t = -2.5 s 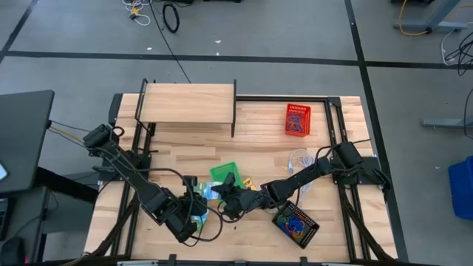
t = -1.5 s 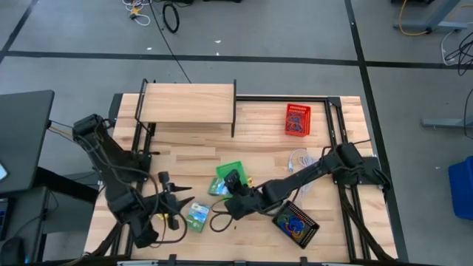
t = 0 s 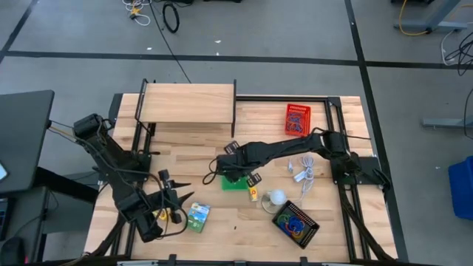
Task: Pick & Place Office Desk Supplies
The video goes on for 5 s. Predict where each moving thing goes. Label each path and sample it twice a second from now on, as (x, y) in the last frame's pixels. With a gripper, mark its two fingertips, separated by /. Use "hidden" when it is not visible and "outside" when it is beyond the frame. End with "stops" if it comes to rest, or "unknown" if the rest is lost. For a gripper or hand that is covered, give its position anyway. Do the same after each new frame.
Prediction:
robot's right gripper: (240, 167)/(238, 163) (240, 164)/(235, 157) (236, 160)/(233, 154) (235, 172)/(232, 167) (232, 185)/(232, 185) (230, 178)/(230, 178) (227, 174)/(227, 174) (232, 178)/(232, 178) (228, 167)/(228, 167) stops

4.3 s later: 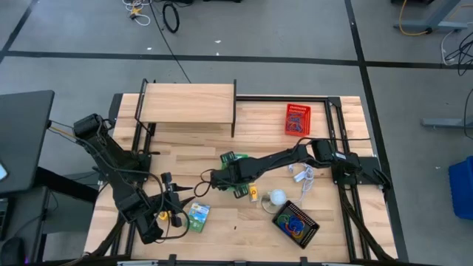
robot's left gripper: (193, 188)/(195, 197) (193, 188)/(195, 197) (193, 188)/(195, 197) (195, 217)/(194, 227) (196, 217)/(201, 229) (189, 209)/(196, 220) (189, 210)/(195, 219) (195, 212)/(196, 213) (194, 212)/(194, 213) (194, 210)/(194, 210) (194, 207)/(194, 207)
robot's right gripper: (230, 173)/(230, 173) (230, 167)/(230, 167) (228, 177)/(228, 177) (231, 209)/(229, 204) (266, 206)/(262, 195) (275, 209)/(271, 199) (271, 206)/(267, 196) (262, 207)/(260, 197) (235, 229)/(231, 217) (219, 224)/(219, 212) (210, 216)/(210, 205)

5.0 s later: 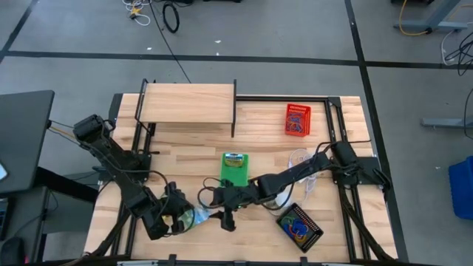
green and blue battery pack: (194, 216) (197, 214) (198, 212) (200, 209) (203, 206) (204, 204) (214, 199) hidden hidden hidden hidden
robot's left gripper: (194, 207)/(194, 207) (196, 205)/(196, 205) (197, 204)/(197, 204) (198, 201)/(198, 201) (204, 196)/(204, 196) (204, 194)/(204, 194) (190, 198)/(190, 202) stops
robot's right gripper: (210, 216)/(210, 205) (211, 208)/(212, 198) (212, 213)/(211, 201) (208, 206)/(209, 195) (207, 204)/(208, 192) (207, 201)/(207, 196) (213, 200)/(213, 195) (235, 175)/(235, 170) (234, 171)/(233, 166) (231, 169)/(230, 165) (233, 167)/(230, 155)

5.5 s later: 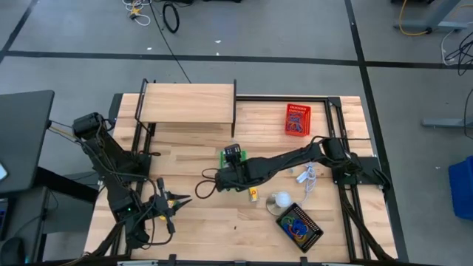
wide yellow battery pack: (163, 206) (163, 206) (163, 206) (165, 206) (175, 206) (191, 207) (194, 205) (195, 205) (200, 208) (201, 211) (208, 205)
robot's left gripper: (191, 196)/(192, 200) (191, 205)/(192, 209) (168, 199)/(169, 201) (153, 198)/(153, 198) (171, 215)/(171, 215) (194, 207)/(195, 207) (180, 196)/(180, 196) (182, 201)/(182, 201) (189, 203)/(189, 203) (192, 205)/(192, 205) (193, 205)/(193, 206)
robot's right gripper: (232, 166)/(229, 156) (224, 182)/(221, 172) (223, 206)/(220, 198) (228, 209)/(228, 209) (231, 216)/(231, 216) (236, 221)/(236, 221) (229, 218)/(224, 212) (215, 217)/(208, 209) (214, 213)/(209, 205) (211, 212)/(209, 209) (217, 211)/(217, 211)

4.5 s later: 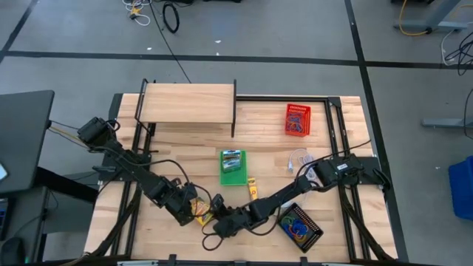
wide yellow battery pack: (201, 211) (208, 205) hidden hidden (236, 178) (234, 172) (237, 172) (236, 174) hidden hidden hidden
robot's left gripper: (192, 205)/(192, 205) (193, 205)/(193, 206) (193, 206)/(193, 206) (194, 206)/(194, 207) (194, 207)/(194, 208) (197, 211)/(197, 212) stops
robot's right gripper: (211, 212)/(209, 209) (217, 211)/(217, 211) (233, 204)/(233, 204) (245, 188)/(245, 188) (243, 181)/(243, 181) (237, 170)/(237, 170) (240, 170)/(239, 170) (244, 185)/(244, 184) (242, 187)/(242, 187) (238, 177)/(238, 177) (234, 163)/(234, 163)

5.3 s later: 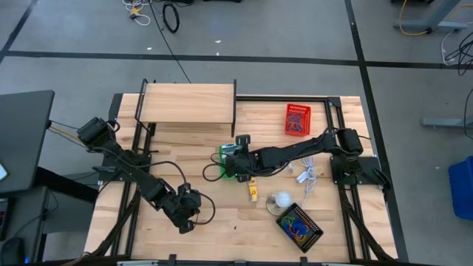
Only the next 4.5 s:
narrow yellow battery pack: (253, 189) (253, 189) (253, 189) (253, 189) (253, 189) hidden hidden hidden hidden (227, 163)
robot's left gripper: (200, 213)/(200, 213) (200, 213)/(200, 213) (201, 211)/(201, 211) (208, 209)/(208, 210) (210, 212)/(210, 212) (211, 212)/(211, 213) (211, 212)/(211, 212) stops
robot's right gripper: (235, 154)/(235, 154) (233, 166)/(233, 165) (247, 200)/(247, 193) (244, 187)/(250, 178) (252, 188)/(259, 180) (249, 193)/(255, 186) (248, 197)/(249, 194) (238, 201)/(239, 198) (230, 174)/(231, 172) (229, 165)/(230, 162)

